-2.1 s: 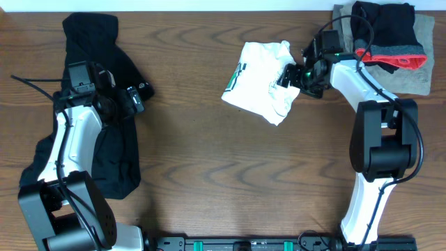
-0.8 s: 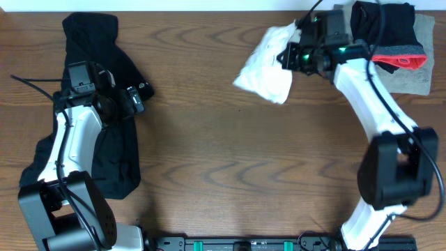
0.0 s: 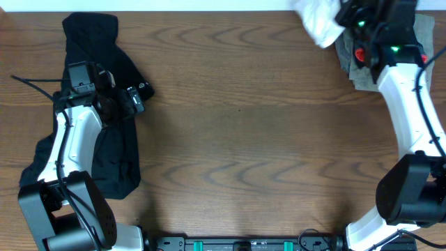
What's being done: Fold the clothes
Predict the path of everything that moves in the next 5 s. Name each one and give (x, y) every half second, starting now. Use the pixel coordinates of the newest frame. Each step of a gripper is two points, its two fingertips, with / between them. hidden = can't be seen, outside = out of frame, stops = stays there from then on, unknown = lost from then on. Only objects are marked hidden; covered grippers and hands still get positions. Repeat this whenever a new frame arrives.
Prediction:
folded white shirt: (322, 15) (368, 3) (377, 5) (377, 16) (380, 23) (382, 29) stops
robot's right gripper: outside outside outside (395, 18)/(396, 18) (385, 47)/(397, 62) (429, 16)/(442, 19) (413, 0)/(413, 0) (386, 31)/(386, 31) (399, 13)/(402, 13) outside (241, 45)/(267, 13)

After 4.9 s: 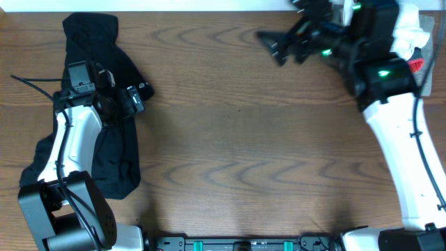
robot's left gripper: (113, 115)/(141, 102) (113, 115)/(141, 102) (113, 115)/(141, 102) (113, 115)/(141, 102) (113, 115)/(141, 102) (113, 115)/(141, 102) (113, 115)/(141, 102) (112, 113)/(140, 100) (103, 100)/(137, 93) (122, 131)/(157, 131) (127, 142)/(163, 145)
robot's right gripper: (252, 37)/(280, 6) (236, 60)/(262, 31) (267, 71)/(301, 44) (317, 118)/(357, 102) (311, 143)/(348, 130) (312, 146)/(350, 134) stops

